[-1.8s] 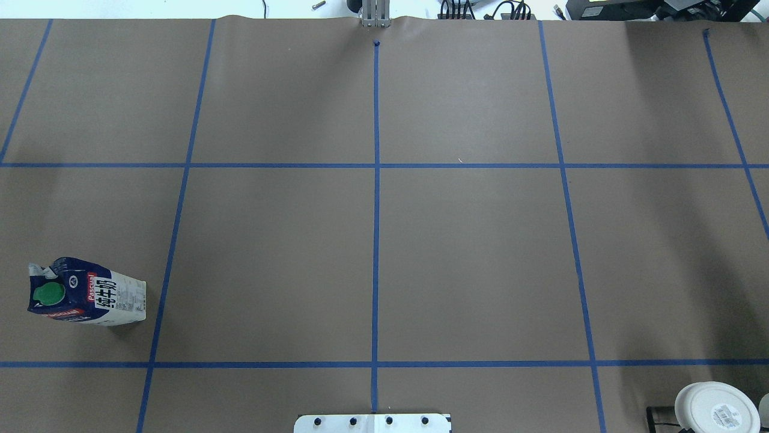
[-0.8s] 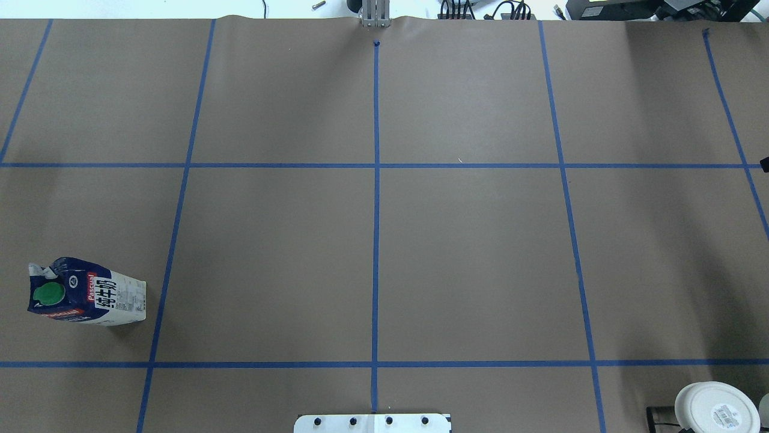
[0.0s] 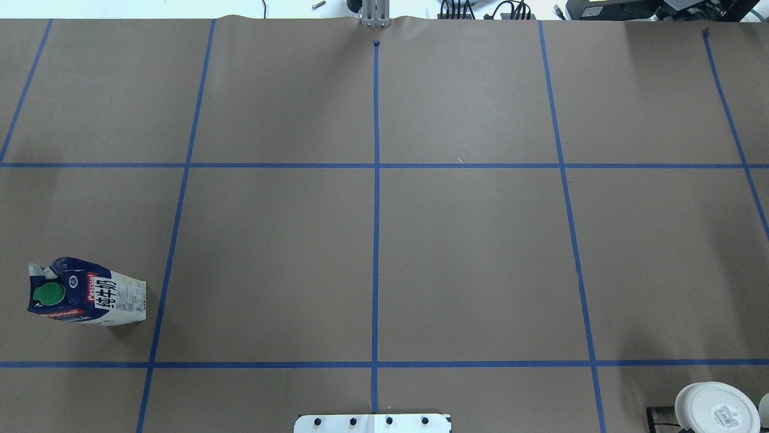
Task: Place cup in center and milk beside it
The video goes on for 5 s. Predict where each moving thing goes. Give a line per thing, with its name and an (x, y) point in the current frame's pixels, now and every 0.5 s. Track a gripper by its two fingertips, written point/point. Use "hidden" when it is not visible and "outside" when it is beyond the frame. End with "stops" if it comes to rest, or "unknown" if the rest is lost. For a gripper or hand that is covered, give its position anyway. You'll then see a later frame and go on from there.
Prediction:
robot's right gripper: outside outside outside outside outside outside outside (624, 142)/(626, 143) (437, 136)/(439, 137) (395, 149)/(397, 150) (383, 149)/(394, 157)

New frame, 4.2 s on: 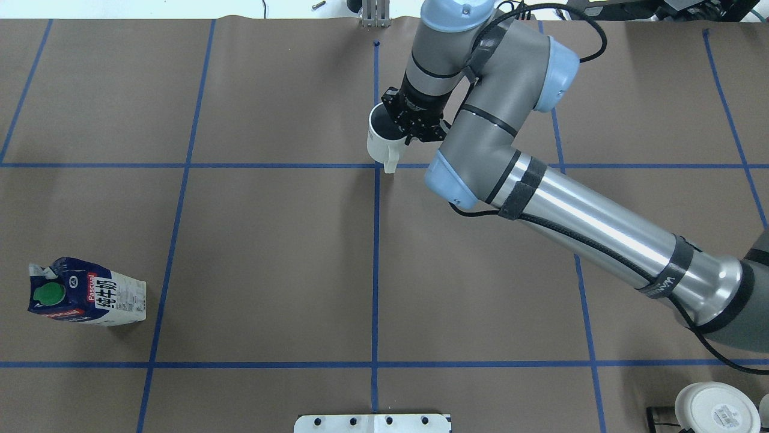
blue and white milk carton: (88, 292) (88, 292) (88, 292) (88, 292) (88, 292) (88, 292) (95, 285) (114, 266) (169, 212) (276, 149) (319, 151)
white mug: (387, 135) (383, 143) (378, 152) stops
robot's left gripper: outside outside outside/(38, 190) (19, 252)/(77, 241) (24, 275)/(84, 265) (44, 284)/(102, 274) (48, 288)/(103, 279) (70, 281)/(102, 276) (137, 201)/(165, 195) (262, 121)/(288, 118) (313, 147)/(338, 146)
robot's right gripper: (408, 140)/(409, 141) (393, 154)/(394, 155) (383, 130)/(403, 146) (448, 98)/(488, 128) (466, 104)/(506, 132) (470, 107)/(510, 135) (475, 110)/(516, 139) (499, 112)/(541, 139) (610, 131)/(656, 154) (694, 172)/(744, 185) (699, 175)/(750, 188)

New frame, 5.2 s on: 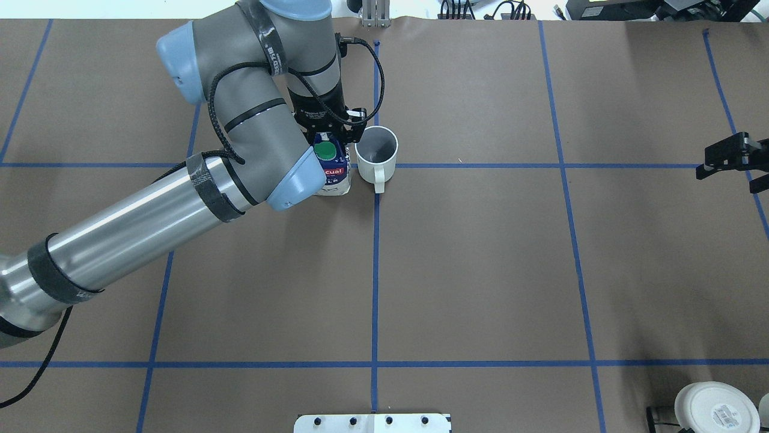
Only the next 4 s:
robot's left gripper: (318, 153)/(343, 152) (317, 147)/(353, 146) (258, 125)/(314, 120) (105, 145)/(166, 150) outside/(43, 155) outside/(39, 161) outside outside outside
robot's right gripper: (699, 175)/(750, 188) (699, 175)/(750, 188) (701, 174)/(752, 187) (748, 170)/outside outside outside outside outside outside

